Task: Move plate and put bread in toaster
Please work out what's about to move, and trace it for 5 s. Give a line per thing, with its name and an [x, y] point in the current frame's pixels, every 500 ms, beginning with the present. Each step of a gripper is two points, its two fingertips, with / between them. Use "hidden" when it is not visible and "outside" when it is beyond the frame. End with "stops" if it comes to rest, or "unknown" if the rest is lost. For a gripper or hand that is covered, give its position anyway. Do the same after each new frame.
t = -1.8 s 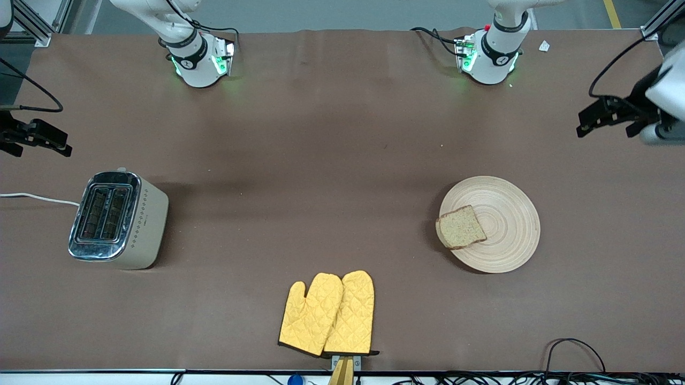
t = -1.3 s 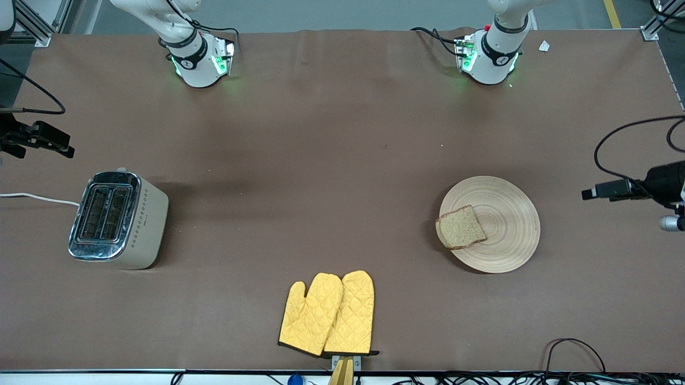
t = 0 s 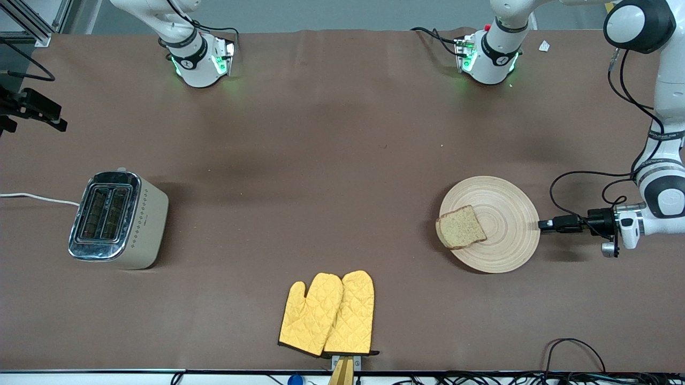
round wooden plate: [489, 224] [489, 224] [489, 224] [457, 224] [399, 221] [338, 213] [327, 207] stops
slice of bread: [460, 227] [460, 226] [460, 226] [426, 225] [366, 220] [308, 215] [299, 207] stops
robot's left gripper: [539, 225]/[542, 229] [528, 226]/[530, 228] [525, 227]/[525, 228] [506, 232]/[506, 233] [435, 229]/[436, 230] [372, 218]/[374, 219] [364, 214]/[367, 216] [419, 243]/[431, 244] [488, 246]/[504, 244] [541, 187]/[575, 184] [595, 136]/[639, 134]
robot's right gripper: [17, 129]/[64, 128] [21, 135]/[67, 135] [26, 142]/[71, 141] [28, 144]/[72, 144] [28, 144]/[72, 144] [28, 146]/[72, 146] [27, 147]/[72, 146] [77, 162]/[117, 156] [210, 200]/[242, 190] [259, 209]/[287, 200] [268, 214]/[294, 206]

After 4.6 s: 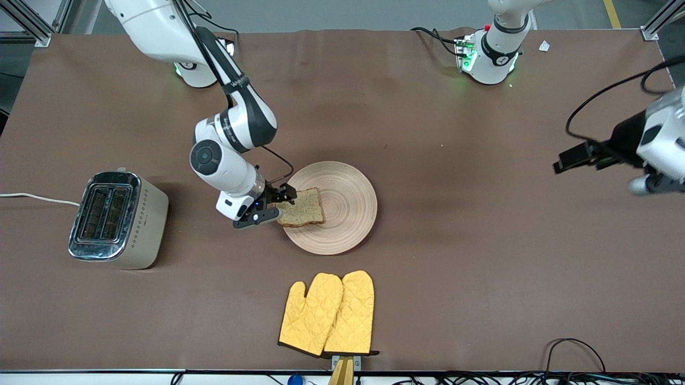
slice of bread: [299, 207] [300, 207] [301, 207] [302, 206] [286, 205] [222, 208] [124, 217] [87, 217] [92, 211] [95, 209] [106, 214]
robot's left gripper: [557, 168]/[595, 165] [604, 129]/[650, 127] [599, 123]/[645, 121] [593, 125]/[639, 122] [588, 126]/[634, 124] stops
robot's right gripper: [264, 211]/[292, 203] [271, 214]/[292, 207] [275, 212]/[290, 208] [280, 210]/[287, 208] [281, 197]/[284, 196] [216, 196]/[219, 195] [94, 207]/[98, 208] [58, 205]/[62, 206] [66, 198]/[70, 199] [71, 197]/[75, 198] [78, 200]/[100, 203]

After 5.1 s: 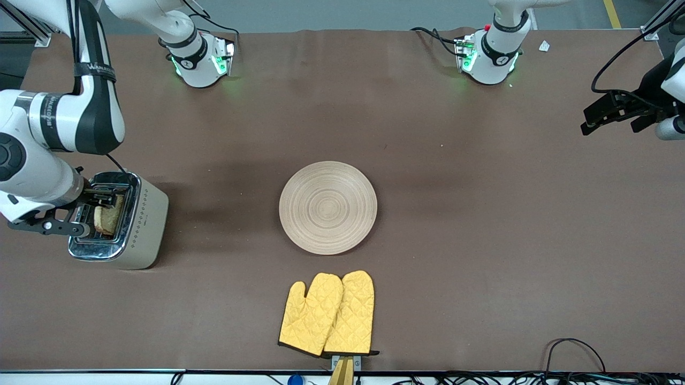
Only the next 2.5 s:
robot's right gripper: [80, 201]/[106, 205] [83, 204]/[122, 209] [80, 187]/[121, 192] [34, 139]/[78, 139] [16, 141]/[61, 142] [11, 145]/[57, 144]

